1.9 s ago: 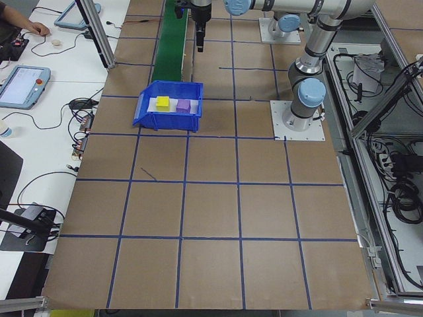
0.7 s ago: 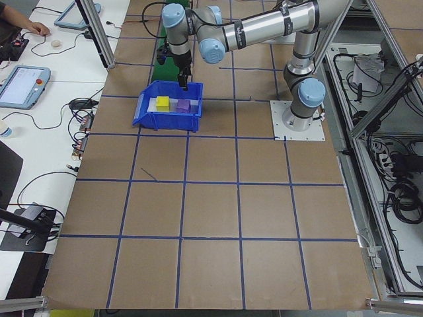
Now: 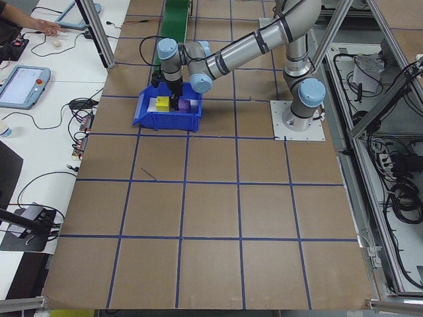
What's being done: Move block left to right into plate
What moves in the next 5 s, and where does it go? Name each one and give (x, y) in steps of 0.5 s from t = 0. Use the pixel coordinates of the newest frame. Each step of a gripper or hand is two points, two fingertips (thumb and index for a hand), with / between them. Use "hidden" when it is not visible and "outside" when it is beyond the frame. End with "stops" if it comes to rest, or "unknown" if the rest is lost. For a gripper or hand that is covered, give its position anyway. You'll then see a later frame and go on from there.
purple block: (183, 106) (182, 100) (180, 94) (178, 82) (174, 67) (171, 67) (169, 68) (168, 65) hidden hidden hidden
right gripper: (176, 110)/(174, 106) (175, 104)/(174, 99) (175, 98)/(173, 93) (173, 86)/(172, 81) (170, 70)/(169, 65) (167, 71)/(167, 66) (165, 72)/(165, 66) (166, 64)/(166, 58) (164, 68)/(164, 62) (159, 87)/(159, 82) (155, 106)/(153, 101)

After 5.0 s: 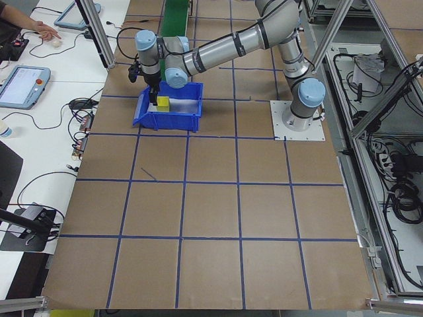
yellow block: (163, 104) (163, 104) (163, 104) (168, 88) (169, 78) (168, 72) (167, 66) (167, 65) (167, 65) (167, 61) (168, 57)
small beige disc: (56, 43) (52, 45) (48, 48) stops
right gripper: (155, 106)/(153, 100) (157, 109)/(156, 103) (160, 111)/(158, 105) (166, 93)/(164, 88) (167, 83)/(165, 78) (166, 77)/(165, 71) (165, 71)/(165, 65) (167, 68)/(167, 62) (170, 67)/(169, 60) (185, 61)/(184, 55) (200, 56)/(200, 50)
human hand: (56, 31)/(61, 38) (53, 31)/(56, 37) (51, 30)/(52, 36) (51, 30)/(51, 36) (51, 32)/(52, 37) (52, 34)/(54, 39) (53, 37)/(57, 41) (52, 33)/(54, 37) (50, 29)/(52, 33) (49, 27)/(50, 31) (47, 25)/(48, 29)

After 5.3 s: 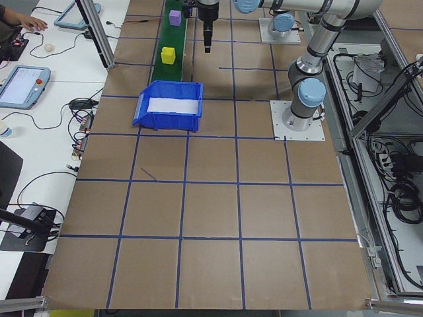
purple block: (175, 18) (175, 15) (176, 12) (176, 9) hidden hidden hidden hidden hidden hidden hidden
yellow block: (168, 55) (169, 52) (169, 48) (170, 44) (170, 41) (171, 37) (171, 34) (172, 31) (172, 27) (173, 24) (173, 21)
right gripper: (208, 53)/(208, 47) (207, 54)/(207, 48) (206, 55)/(206, 49) (205, 57)/(205, 51) (205, 58)/(205, 52) (205, 59)/(205, 53) stops

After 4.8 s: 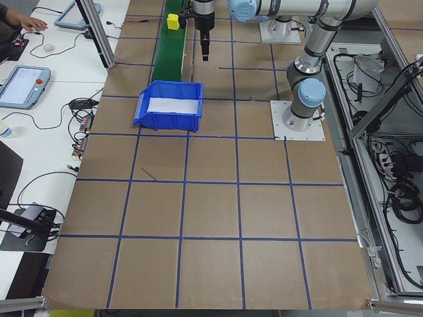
yellow block: (173, 22) (174, 19) (174, 16) (175, 12) (175, 9) (176, 6) hidden hidden hidden hidden hidden

